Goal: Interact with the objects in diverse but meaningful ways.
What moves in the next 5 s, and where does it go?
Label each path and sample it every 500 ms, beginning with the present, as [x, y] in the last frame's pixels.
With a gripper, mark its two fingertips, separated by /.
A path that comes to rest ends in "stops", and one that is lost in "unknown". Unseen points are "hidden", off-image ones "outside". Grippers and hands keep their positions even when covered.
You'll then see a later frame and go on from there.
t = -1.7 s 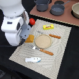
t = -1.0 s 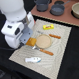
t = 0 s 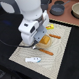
golden toy bread loaf: [43, 39] [45, 39] [46, 39] [45, 40] [44, 41] stops
gripper: [38, 41]/[42, 35] [43, 40]/[48, 35] [42, 40]/[46, 35] [39, 41]/[46, 34] [41, 36]/[48, 28] [37, 28]/[43, 21] [32, 22]/[37, 16] [34, 19]/[40, 14] [33, 19]/[39, 14] [31, 20]/[37, 15] [29, 21]/[36, 16]

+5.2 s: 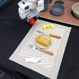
red toy tomato: [32, 22] [32, 22] [32, 22] [33, 22] [34, 19] [36, 9] [37, 0] hidden hidden hidden [43, 4]
gripper: [29, 20]/[37, 17] [28, 21]/[37, 18] [27, 22]/[36, 19] [30, 23]/[35, 20] [32, 21]/[37, 19] [34, 8]/[39, 7] outside outside outside outside outside

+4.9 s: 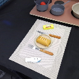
gripper: outside outside outside outside outside [45, 2]/outside [48, 9]/[53, 2] [50, 17]/[54, 10] [50, 22]/[52, 15] [49, 25]/[51, 18] [49, 29]/[51, 22]

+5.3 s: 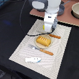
yellow butter box: [48, 27] [49, 27] [50, 27] [53, 22] [48, 21] [43, 24] hidden [28, 43] [20, 49] [18, 52] [19, 53]
gripper: [49, 31]/[51, 24] [50, 32]/[51, 27] [51, 30]/[52, 27] [57, 22]/[58, 19] [51, 22]/[53, 19] [44, 27]/[45, 24] [36, 35]/[39, 32] [28, 44]/[31, 41] [18, 51]/[23, 48] [16, 55]/[21, 52] [15, 56]/[24, 51]

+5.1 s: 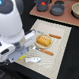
golden toy bread loaf: [44, 41] [44, 41] [44, 41] [44, 41] [44, 41] [44, 41] [44, 41] [44, 41] [44, 41] [46, 40] [51, 34]
gripper: [15, 57]/[26, 50] [27, 47]/[38, 38] [37, 40]/[46, 31] [40, 39]/[48, 31] [41, 39]/[48, 31] [42, 41]/[49, 33] [41, 43]/[48, 35] [40, 44]/[47, 36] [41, 44]/[47, 37] [42, 43]/[46, 38] [49, 36]/[53, 31]

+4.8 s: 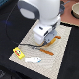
golden toy bread loaf: [48, 39] [55, 27] [54, 16] [46, 18] [40, 20] [38, 23] stops
gripper: [46, 40]/[50, 36] [52, 27]/[57, 23] [51, 17]/[55, 13] [43, 18]/[47, 14] [38, 21]/[41, 17] [36, 22]/[40, 17] [39, 16]/[44, 10] [41, 13]/[46, 7] [39, 18]/[44, 11] [34, 27]/[39, 19] [30, 36]/[34, 28]

